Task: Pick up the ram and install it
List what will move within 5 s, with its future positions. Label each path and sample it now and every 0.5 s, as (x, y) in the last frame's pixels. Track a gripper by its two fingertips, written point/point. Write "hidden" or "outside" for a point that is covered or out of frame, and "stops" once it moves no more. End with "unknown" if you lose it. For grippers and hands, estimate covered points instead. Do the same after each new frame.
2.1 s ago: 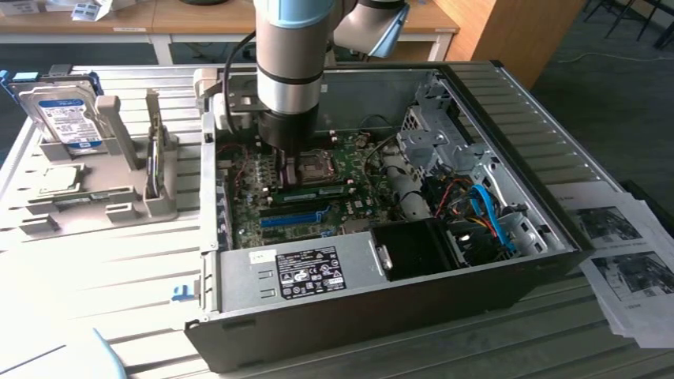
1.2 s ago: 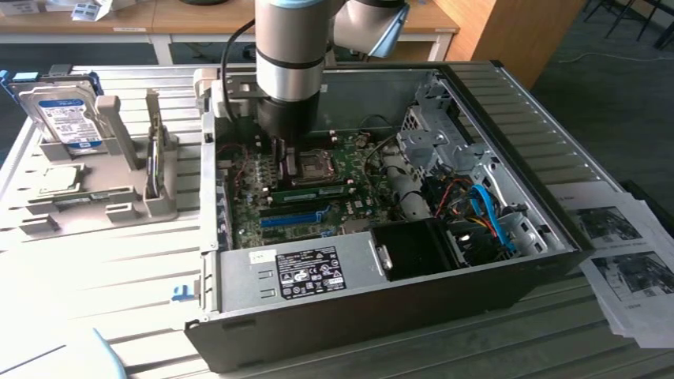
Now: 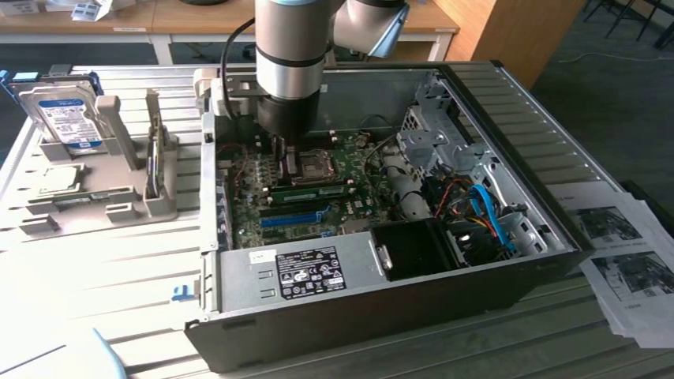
black robot gripper: (285, 183)/(285, 179) (289, 183)/(289, 179) (293, 183)/(293, 179) (297, 183)/(297, 179) (301, 183)/(301, 179) (305, 183)/(305, 179) (309, 183)/(309, 179) (313, 183)/(313, 179) (314, 184)/(314, 180) (315, 181)/(315, 177) (316, 178)/(315, 174)

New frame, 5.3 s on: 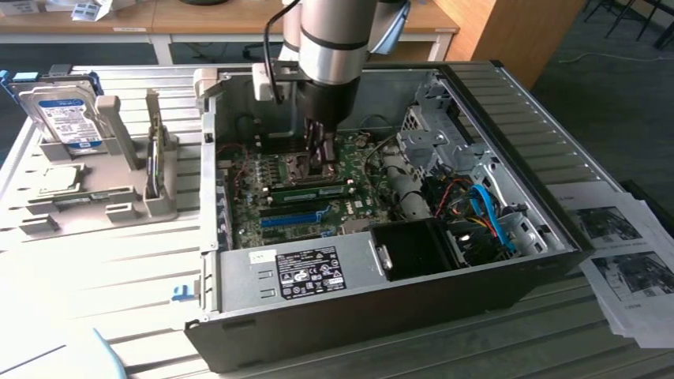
black robot gripper: (316, 176)/(315, 172) (316, 168)/(316, 164) (317, 160)/(317, 156) (318, 154)/(318, 149) (319, 148)/(318, 144) stops

